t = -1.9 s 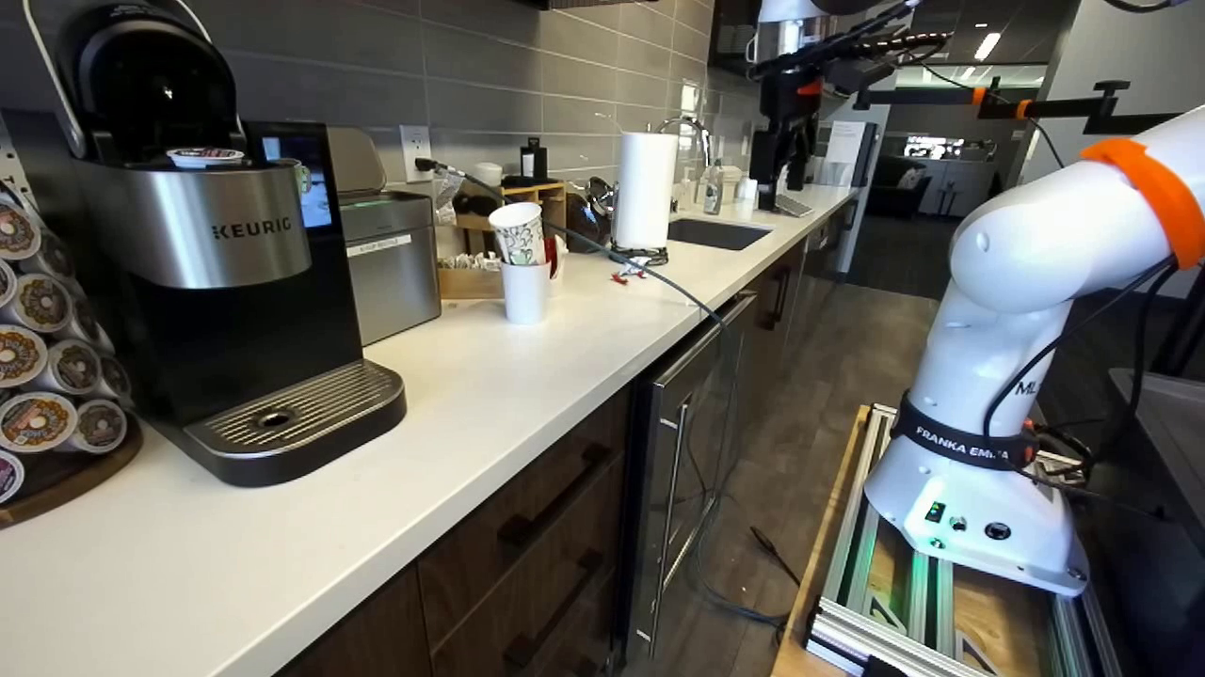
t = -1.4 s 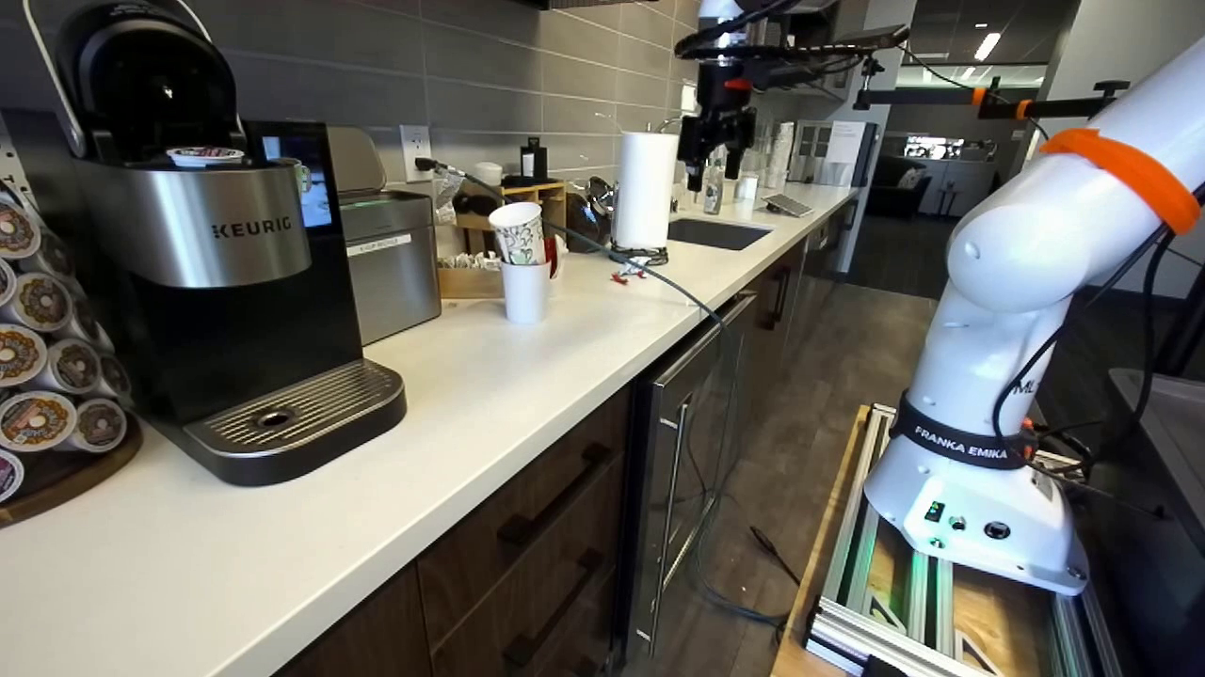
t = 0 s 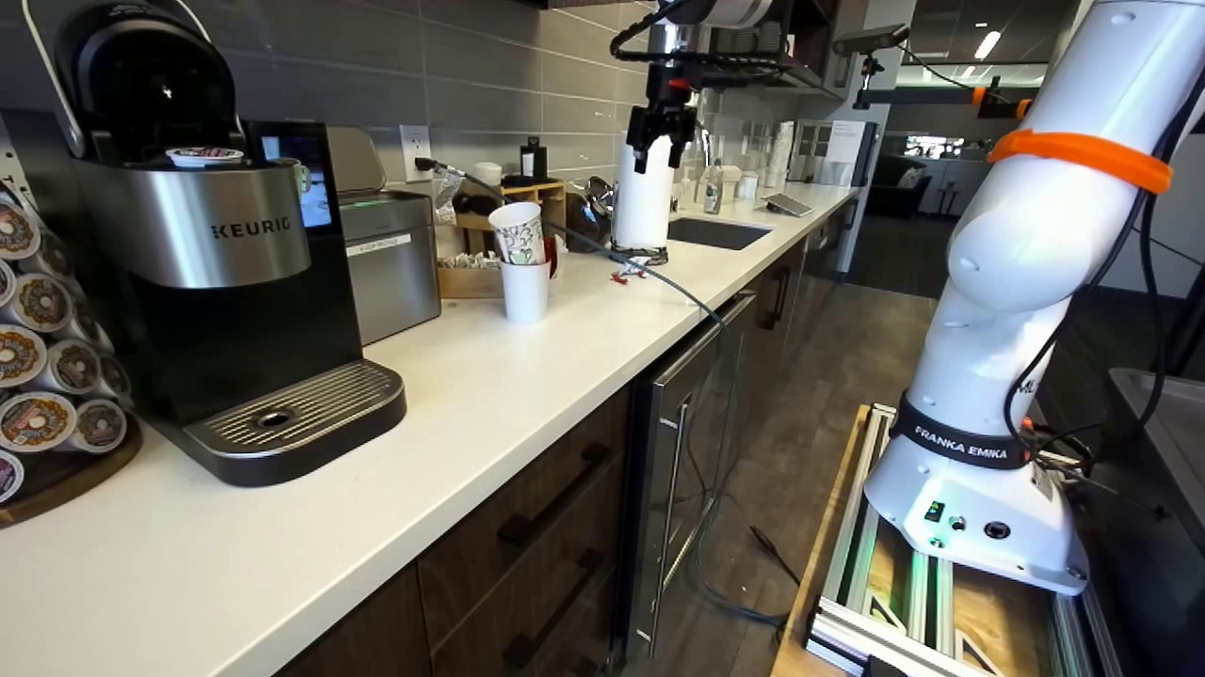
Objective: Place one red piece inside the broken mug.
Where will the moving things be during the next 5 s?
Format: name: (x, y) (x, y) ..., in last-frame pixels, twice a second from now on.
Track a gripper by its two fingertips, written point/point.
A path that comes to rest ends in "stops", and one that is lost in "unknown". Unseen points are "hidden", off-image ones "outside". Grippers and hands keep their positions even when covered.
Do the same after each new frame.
small red piece: (619, 278) (619, 278) (619, 278) (619, 278) (619, 278) (619, 278) (619, 278) (619, 278) (622, 278) (631, 246) (609, 215)
gripper: (675, 168)/(645, 174) (613, 200)/(582, 207) (632, 242)/(602, 252) (644, 264)/(615, 272) (652, 267)/(625, 273) (645, 268)/(619, 274) (636, 285)/(616, 290) (636, 282)/(615, 286) (630, 282)/(623, 283) (644, 249)/(639, 251) (616, 221)/(613, 222)

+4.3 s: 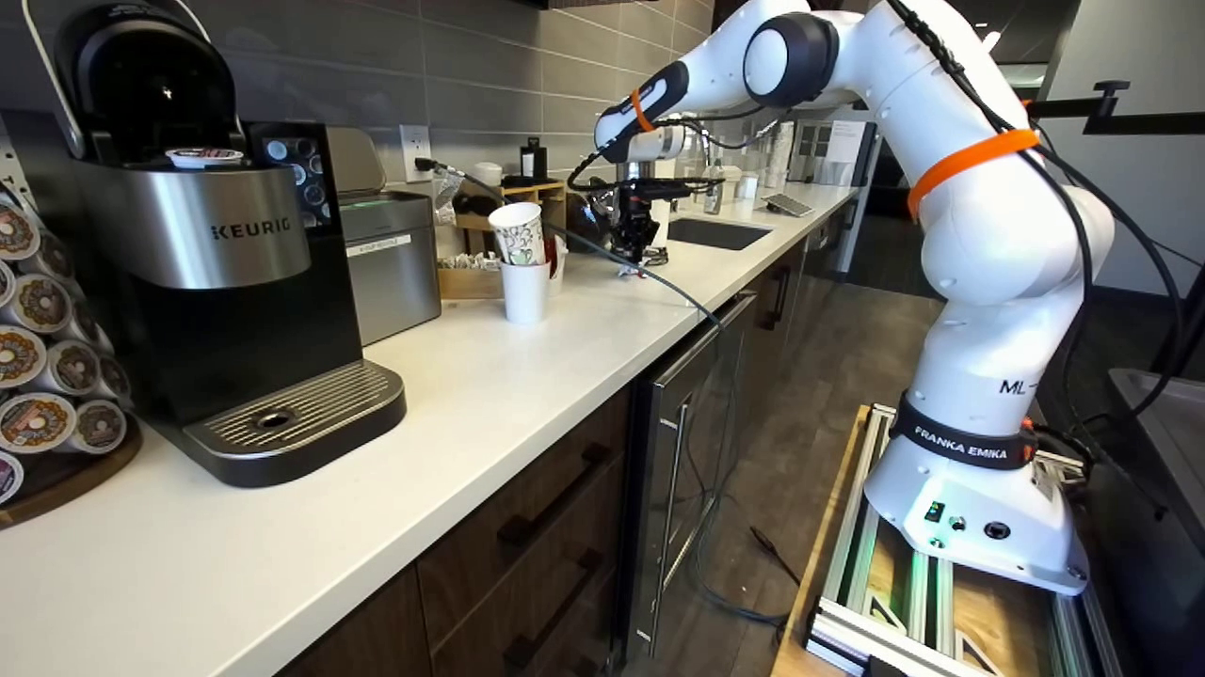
small red piece: (633, 259) (624, 221) (580, 203) (559, 209) (545, 211) (540, 218) hidden hidden hidden hidden hidden
gripper: (639, 266)/(633, 267) (633, 225)/(628, 226) (585, 208)/(582, 210) (559, 210)/(558, 214) (549, 210)/(547, 215) (542, 220)/(540, 225) (541, 223)/(539, 228) (535, 232)/(532, 237) (541, 236)/(538, 241) (549, 231)/(541, 244) (559, 213)/(546, 231)

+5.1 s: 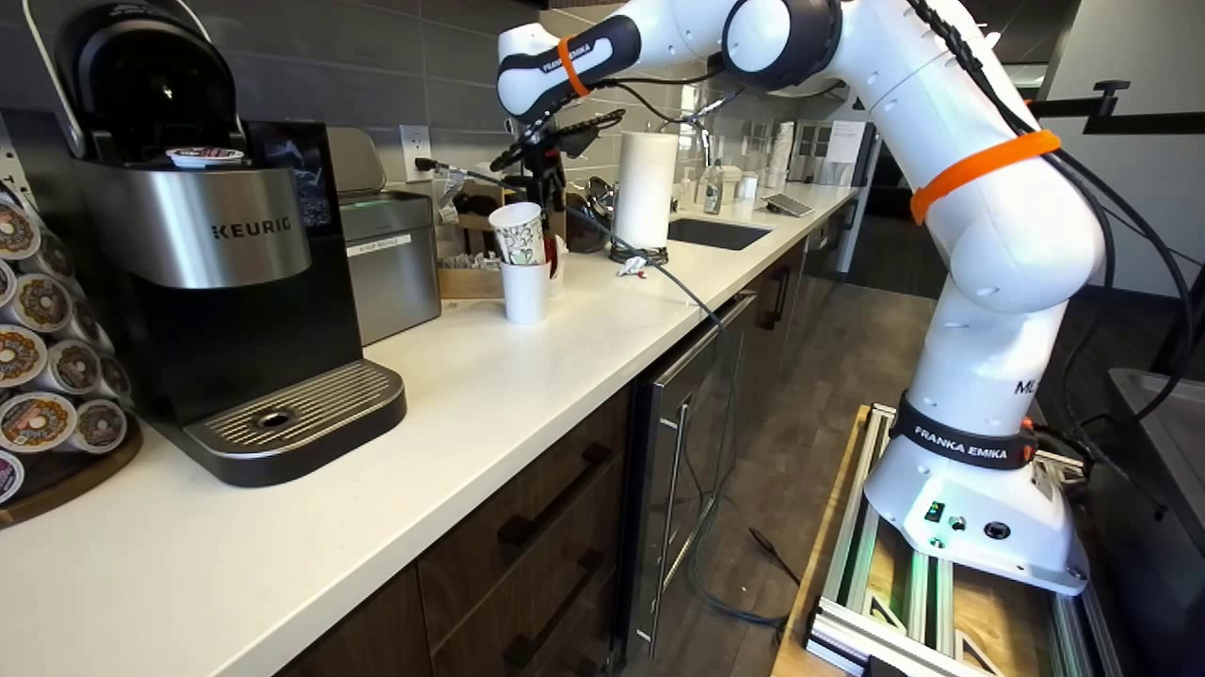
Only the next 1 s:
gripper: (561, 212)/(548, 228) (592, 215)/(591, 224) (642, 236)/(636, 236)

